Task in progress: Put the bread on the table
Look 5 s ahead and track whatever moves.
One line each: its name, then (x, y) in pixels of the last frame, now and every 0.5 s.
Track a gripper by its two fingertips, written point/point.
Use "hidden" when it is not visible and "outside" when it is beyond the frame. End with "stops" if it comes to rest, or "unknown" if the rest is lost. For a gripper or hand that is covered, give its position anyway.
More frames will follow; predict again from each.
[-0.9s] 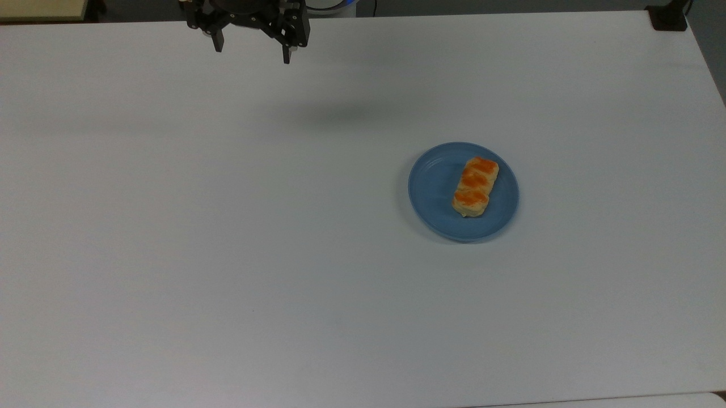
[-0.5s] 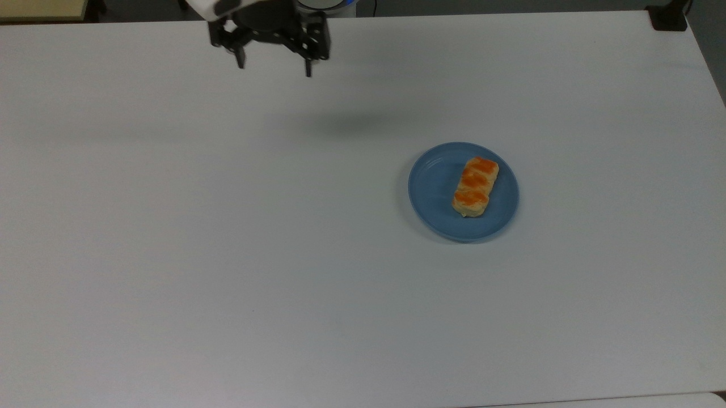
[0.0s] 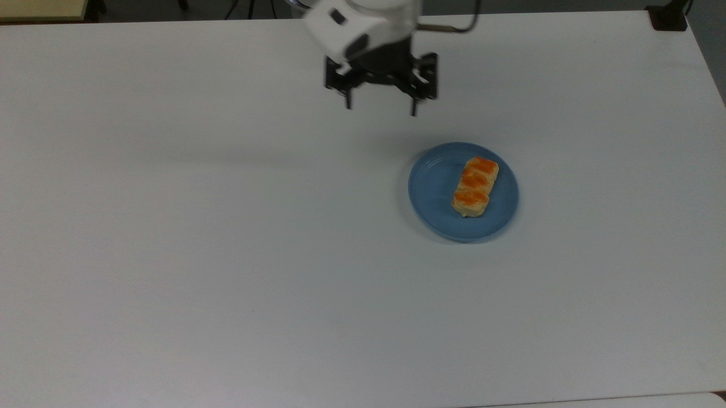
golden bread roll: (475, 187) (475, 187) (475, 187) (475, 188) (468, 183) (356, 142) (191, 105) (98, 86) (61, 92) stops
black robot gripper: (348, 108)/(413, 116) (434, 150)/(490, 163) (442, 170)/(494, 185) (454, 182)/(489, 191) (453, 180)/(478, 185) (343, 135)/(366, 139) (178, 96)/(204, 99) (83, 78)/(111, 83) (45, 88)/(78, 93) (31, 97)/(87, 101) (91, 40)/(153, 41)

